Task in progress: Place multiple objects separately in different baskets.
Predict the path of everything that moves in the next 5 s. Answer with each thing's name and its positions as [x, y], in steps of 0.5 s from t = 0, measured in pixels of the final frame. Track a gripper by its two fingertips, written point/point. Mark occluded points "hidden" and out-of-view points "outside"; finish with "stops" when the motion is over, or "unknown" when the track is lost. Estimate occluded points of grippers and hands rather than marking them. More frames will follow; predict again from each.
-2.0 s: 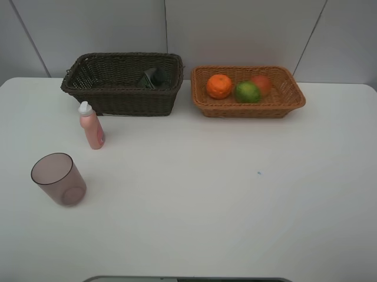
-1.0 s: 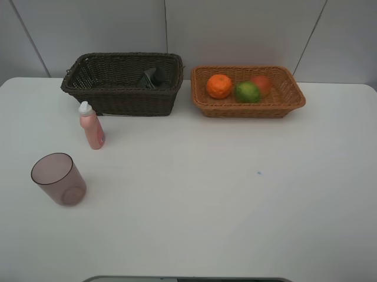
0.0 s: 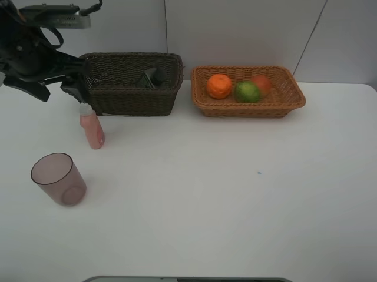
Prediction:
pink bottle with white cap: [91, 126] [91, 126] [91, 126] [91, 126] [91, 126] [84, 116] [62, 90] [68, 43] [96, 52] [102, 62] [106, 71]
left gripper: [46, 100]/[84, 103] [60, 111]/[97, 113] [71, 122]/[106, 123] [78, 123]/[101, 124] [81, 123]/[98, 125] [72, 113]/[90, 115] [47, 85]/[70, 87] [53, 36]/[76, 38] [84, 47]/[102, 47] [90, 59]/[111, 60] [94, 71]/[117, 71]

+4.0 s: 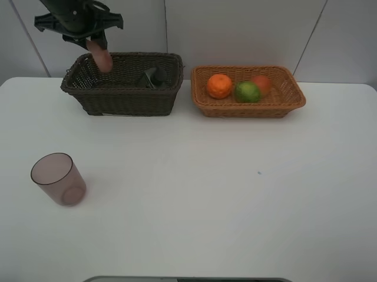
pink bottle with white cap: [99, 53] [103, 62] [107, 72] [110, 79] stops
left gripper: [87, 48]/[105, 49] [91, 60]/[111, 61] [94, 72]/[117, 72] [96, 78]/[122, 79] [87, 64]/[119, 65] [69, 65]/[106, 71] [48, 113]/[89, 125] [25, 138]/[69, 149] [11, 159]/[56, 168] [16, 171]/[60, 177] [28, 178]/[61, 178]

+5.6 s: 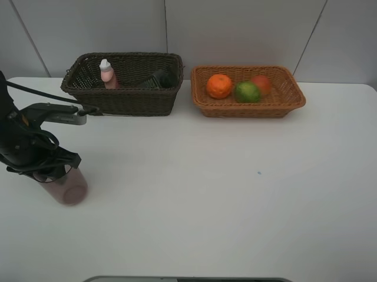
pink bottle with white cap: [110, 79] [110, 79] [110, 79] [110, 79] [110, 79] [109, 79] [106, 80] [101, 81] [98, 82] stops
translucent mauve cup: [60, 178] [61, 176] [60, 163] [65, 107] [86, 55] [110, 66] [118, 74] [121, 78] [123, 81] stops
left gripper: [43, 180]/[57, 179] [45, 180]/[55, 178] [46, 167]/[53, 165] [51, 110]/[57, 109] [70, 56]/[76, 55] [95, 65]/[101, 64] [101, 70]/[114, 69] [100, 69]/[121, 68] [99, 69]/[127, 68] outside outside

